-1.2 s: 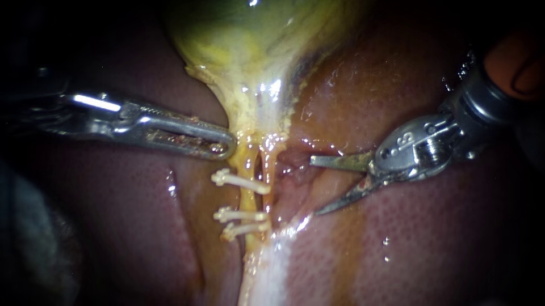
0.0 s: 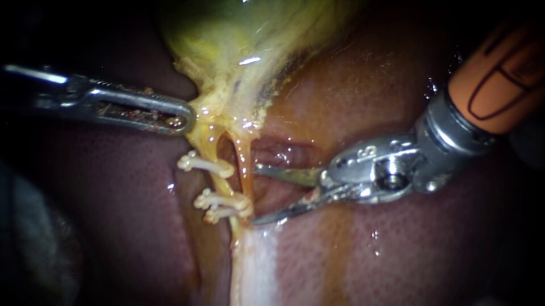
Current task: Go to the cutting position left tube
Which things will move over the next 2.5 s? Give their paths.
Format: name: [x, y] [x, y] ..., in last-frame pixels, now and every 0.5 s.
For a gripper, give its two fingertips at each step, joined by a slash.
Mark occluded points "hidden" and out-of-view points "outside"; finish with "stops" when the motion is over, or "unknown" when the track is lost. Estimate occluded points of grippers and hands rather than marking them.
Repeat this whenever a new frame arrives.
yellow tube with white clips: [219, 180] [219, 180] [219, 180] [214, 182] [203, 184] [192, 181]
right gripper: [255, 168]/[252, 223] [239, 176]/[232, 226] [229, 178]/[227, 225] [195, 175]/[183, 223] [165, 177]/[152, 218] [144, 168]/[131, 210]

